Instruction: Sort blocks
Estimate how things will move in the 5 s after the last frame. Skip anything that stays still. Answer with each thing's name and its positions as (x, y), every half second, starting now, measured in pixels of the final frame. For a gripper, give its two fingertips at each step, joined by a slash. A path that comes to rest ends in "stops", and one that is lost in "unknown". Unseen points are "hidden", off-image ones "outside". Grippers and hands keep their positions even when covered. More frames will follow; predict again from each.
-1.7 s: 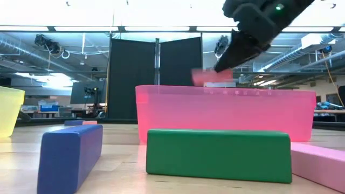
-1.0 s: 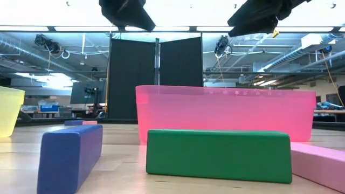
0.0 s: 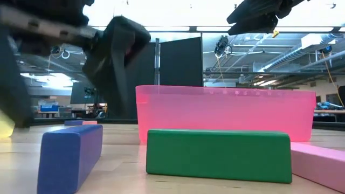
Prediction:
blue block: (72, 155) (72, 149) (73, 143) (39, 33) hidden hidden hidden hidden hidden hidden hidden
robot's left gripper: (120, 108)/(26, 117) (119, 156)/(30, 192) (82, 156)/(67, 160) outside outside outside (126, 30)/(131, 23) (161, 48)/(171, 43) (162, 51)/(173, 45) (164, 49)/(175, 44) (181, 21)/(194, 7)
robot's right gripper: (227, 23)/(228, 34) (226, 22)/(227, 33) (226, 22)/(227, 33) (230, 18)/(229, 30) (232, 15)/(230, 29) outside/(243, 18) outside/(328, 83) outside outside outside (331, 86)/(327, 88)

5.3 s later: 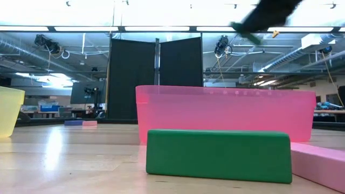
green block: (246, 33) (190, 46) hidden hidden hidden hidden hidden hidden hidden hidden hidden
green block: (219, 155) (219, 155) (219, 155) (219, 155) (219, 155) (220, 154) (221, 153) (215, 137) (180, 60) (169, 78) hidden
robot's left gripper: outside outside outside (166, 23)/(175, 3) (187, 78)/(184, 53) (174, 120)/(157, 105) (185, 164)/(178, 178) (179, 159)/(176, 163) (167, 41)/(169, 41) (164, 79)/(166, 79) (159, 78)/(171, 77)
robot's right gripper: (239, 35)/(241, 37) (183, 41)/(186, 45) (174, 67)/(181, 73) (201, 13)/(202, 25) outside/(222, 5) outside/(221, 7) outside/(221, 7) outside/(222, 5) outside/(221, 11) outside/(221, 14) outside/(218, 23)

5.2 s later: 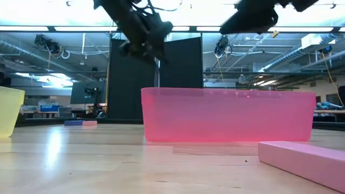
pink block: (310, 163) (310, 163) (310, 163) (310, 164) (317, 166) (290, 112) (221, 38) (197, 55) hidden hidden hidden
robot's left gripper: (157, 67)/(168, 64) (135, 61)/(145, 54) (136, 55)/(145, 44) (137, 52)/(146, 40) (137, 52)/(146, 40) (137, 52)/(146, 40) (136, 52)/(146, 40) (130, 61)/(140, 51) (104, 88)/(116, 85) (84, 98)/(97, 98) (71, 107)/(83, 108)
robot's right gripper: (235, 11)/(220, 33) (330, 34)/(233, 23) outside/(268, 106) outside/(266, 166) outside/(302, 190) (337, 183)/(283, 167) (211, 9)/(197, 6) (201, 73)/(192, 69) (198, 38)/(191, 39) (230, 2)/(222, 11) (241, 18)/(233, 26)

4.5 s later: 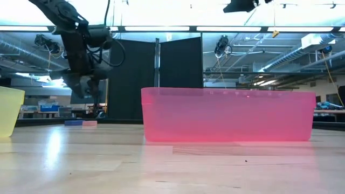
blue block: (74, 123) (74, 123) (74, 123) (74, 123) (74, 123) (73, 123) (73, 123) (74, 123) (74, 120) (75, 106) (76, 93)
robot's left gripper: (84, 98)/(97, 98) (71, 107)/(83, 108) (67, 118)/(79, 120) (66, 120)/(78, 122) (73, 119)/(85, 120) (71, 120)/(83, 122) (70, 121)/(79, 123) (70, 123)/(77, 126) (72, 124)/(76, 125) (73, 118)/(78, 119) (70, 95)/(75, 95)
robot's right gripper: (230, 2)/(222, 11) (241, 18)/(233, 26) (243, 6)/(233, 17) (243, 1)/(233, 13) outside/(231, 12) outside/(232, 10) outside/(234, 7) outside/(234, 7) outside/(233, 4) outside/(233, 2) outside

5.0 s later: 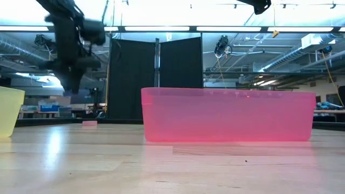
robot's left gripper: (70, 95)/(75, 95) (46, 74)/(49, 70) outside outside outside outside outside (82, 0)/outside (73, 34)/(80, 30) (101, 54)/(106, 52) (98, 95)/(98, 95)
robot's right gripper: outside outside outside/(228, 2) outside/(226, 2) (185, 13)/(189, 23) (113, 35)/(124, 43) (82, 69)/(95, 77) (90, 80)/(102, 87) (100, 47)/(112, 52) (139, 18)/(151, 22) (164, 24)/(174, 31)

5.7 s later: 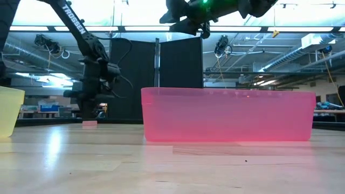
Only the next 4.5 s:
robot's left gripper: (86, 121)/(86, 121) (90, 121)/(90, 121) (87, 120)/(87, 120) (86, 113)/(86, 113) (91, 118)/(91, 118) (90, 119)/(90, 119) (92, 116)/(92, 116) (122, 112)/(123, 112) (113, 112)/(113, 112) (109, 116)/(109, 116)
robot's right gripper: (160, 22)/(169, 29) (159, 20)/(168, 27) (158, 16)/(167, 24) (156, 12)/(166, 20) (155, 6)/(165, 15) (155, 4)/(164, 13) (155, 2)/(164, 11) (155, 2)/(164, 11) outside/(162, 4) outside/(161, 1)

